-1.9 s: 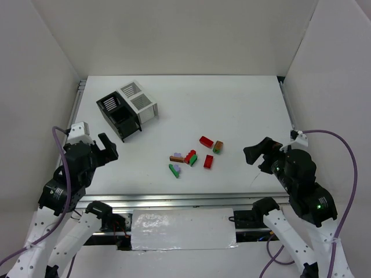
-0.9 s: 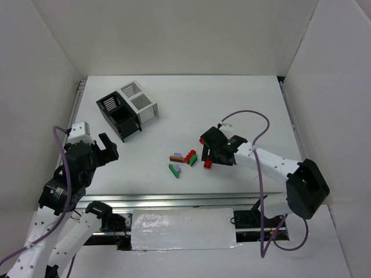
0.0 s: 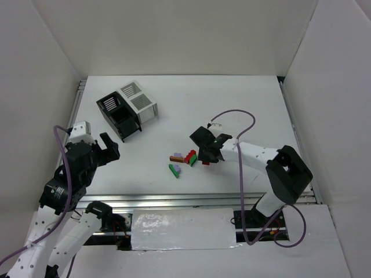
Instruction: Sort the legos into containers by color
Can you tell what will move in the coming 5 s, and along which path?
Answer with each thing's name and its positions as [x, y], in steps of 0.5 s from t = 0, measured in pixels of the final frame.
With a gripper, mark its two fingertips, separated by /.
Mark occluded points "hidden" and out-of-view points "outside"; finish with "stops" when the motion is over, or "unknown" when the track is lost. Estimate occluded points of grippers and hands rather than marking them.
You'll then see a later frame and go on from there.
red rectangular lego brick: [206, 159] [160, 124] hidden hidden [143, 97] hidden hidden hidden hidden hidden hidden
red rectangular lego brick: hidden [206, 142] hidden [206, 142] [206, 142] [206, 142] [206, 142] [206, 142] [206, 142] [205, 142] [201, 131]
robot's right gripper: [203, 158]/[210, 159] [167, 138]/[173, 137] [135, 111]/[142, 109] [140, 96]/[147, 94] [139, 96]/[146, 94] [132, 95]/[148, 91] [151, 103]/[170, 102] [185, 134]/[204, 133] [196, 135]/[213, 131] [200, 146]/[209, 143] [199, 134]/[205, 133]

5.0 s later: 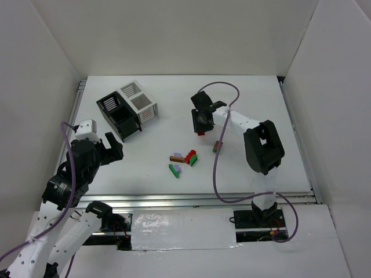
red rectangular lego brick: [201, 130] [161, 90] [140, 92] [140, 105] stops
red scalloped lego piece: [190, 156] [190, 156] [190, 156] [190, 156] [190, 156] [190, 156] [190, 157] [191, 159] hidden [170, 167] [170, 163]
green curved lego brick: [193, 160] [193, 160] [193, 160] [193, 160] [193, 160] [193, 160] [193, 160] hidden hidden hidden [174, 162]
robot's left gripper: [100, 148]/[121, 144] [99, 148]/[120, 144] [98, 148]/[120, 144] [99, 148]/[120, 145] [99, 148]/[121, 145] [101, 148]/[122, 144] [102, 148]/[124, 145] [103, 148]/[124, 146] [127, 147]/[144, 145] [157, 160]/[168, 159] [164, 162]/[171, 162]
robot's right gripper: [197, 132]/[203, 131] [157, 92]/[163, 92] [135, 94]/[141, 94] [132, 93]/[144, 92] [156, 104]/[175, 106] [197, 144]/[216, 150] [188, 153]/[203, 160] [190, 155]/[198, 159] [173, 161]/[182, 158] [167, 173]/[174, 165] [166, 167]/[174, 160]

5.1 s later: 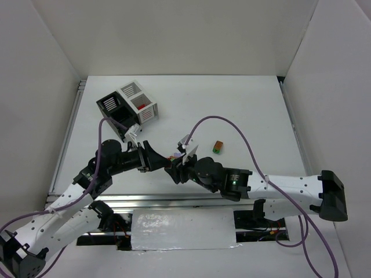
red scalloped lego piece: [170, 163] [169, 164] [169, 173] [170, 180] [170, 181] [167, 154] hidden hidden hidden hidden hidden
green curved lego brick: [174, 162] [173, 164] [176, 172] [176, 179] [176, 181] [203, 154] [203, 154] [201, 155] [198, 157] [192, 162] [187, 172]
robot's left gripper: [165, 162]/[171, 161] [166, 160]/[170, 160] [169, 165]/[170, 170] [171, 171]/[170, 178] [171, 173]/[170, 179] [163, 146]/[168, 149] [132, 101]/[140, 98] [130, 93]/[137, 91] [128, 93]/[144, 88] [140, 100]/[158, 97] [182, 157]/[182, 175]
robot's right gripper: [165, 167]/[173, 160] [161, 168]/[177, 157] [177, 183]/[183, 166] [175, 188]/[177, 179] [176, 184]/[177, 178] [199, 155]/[203, 152] [200, 153]/[205, 151] [198, 156]/[203, 154] [195, 157]/[200, 155] [189, 162]/[193, 159] [185, 177]/[185, 170]

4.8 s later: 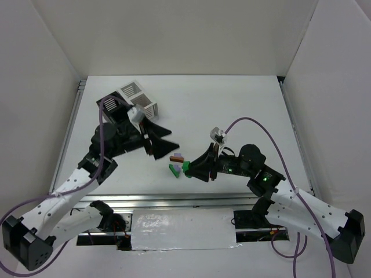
green curved lego brick: [187, 169] [186, 176] [181, 161] [174, 141] hidden hidden [125, 123] hidden hidden hidden hidden
long green lego plate: [173, 171] [173, 171] [173, 171] [173, 171] [173, 171] [173, 171] [173, 171] hidden hidden hidden [172, 162]
small lavender lego piece: [177, 169] [177, 169] [177, 169] [177, 169] [177, 169] [177, 169] [177, 169] [177, 169] hidden hidden [176, 158]
robot's left gripper: [170, 131]/[178, 143] [185, 162]/[184, 178] [187, 167]/[187, 174] [165, 131]/[172, 133] [105, 106]/[112, 101] [106, 112]/[118, 104] [109, 112]/[127, 103] [110, 139]/[130, 136] [116, 150]/[136, 149] [136, 159]/[151, 156] [160, 154]/[169, 151]
robot's right gripper: [185, 171]/[187, 166] [185, 178]/[185, 172] [186, 177]/[186, 171] [186, 165]/[195, 154] [189, 161]/[202, 155] [189, 162]/[202, 156] [175, 169]/[191, 161] [172, 174]/[185, 166] [173, 173]/[179, 169] [173, 173]/[179, 169] [173, 165]/[179, 162]

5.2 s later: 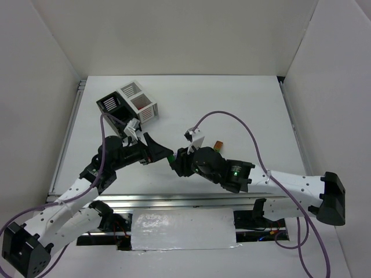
long green lego plate: [172, 160] hidden [170, 161] [173, 171] [170, 166] [139, 119] hidden hidden [130, 125] stops
small lavender lego piece: [176, 157] hidden [175, 161] [178, 168] [183, 166] [197, 154] [197, 155] [196, 157] [194, 159] [191, 163] [188, 162]
robot's left gripper: [164, 153]/[172, 151] [169, 154]/[172, 153] [171, 156]/[174, 157] [176, 165]/[176, 169] [174, 160]/[175, 164] [131, 113]/[138, 111] [110, 107]/[117, 103] [107, 111]/[123, 101] [155, 117]/[173, 128] [180, 144]/[187, 168] [189, 150]/[193, 175]
robot's right gripper: [171, 163]/[178, 160] [167, 160]/[175, 158] [173, 168]/[187, 160] [174, 175]/[177, 167] [182, 169]/[184, 164] [193, 157]/[198, 154] [194, 158]/[198, 156] [193, 160]/[198, 158] [194, 154]/[198, 153] [189, 165]/[191, 164] [186, 163]/[188, 162]

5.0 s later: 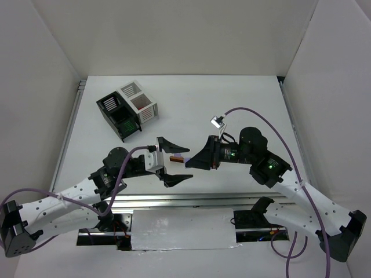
small lavender lego piece: [188, 162] [187, 155] [185, 143] hidden hidden hidden hidden hidden hidden hidden hidden
long brown lego plate: [177, 159] [177, 159] [177, 159] [177, 159] [177, 159] [177, 159] [177, 159] [176, 160] [178, 162] [183, 150] [185, 152]
robot's left gripper: [189, 150]/[193, 175] [192, 154]/[194, 165] [168, 111]/[176, 115] [125, 75]/[132, 73] [121, 86]/[132, 83] [119, 88]/[137, 82] [113, 129]/[132, 122] [113, 147]/[132, 143] [122, 151]/[141, 148] [155, 149]/[164, 153] [171, 144]/[178, 151]
robot's right gripper: [186, 163]/[188, 162] [185, 161]/[190, 159] [202, 147]/[211, 147] [204, 152]/[214, 152] [198, 153]/[210, 154] [193, 147]/[208, 150] [174, 145]/[186, 146] [173, 155]/[181, 155] [176, 156]/[183, 156] [185, 141]/[191, 144] [188, 145]/[194, 150]

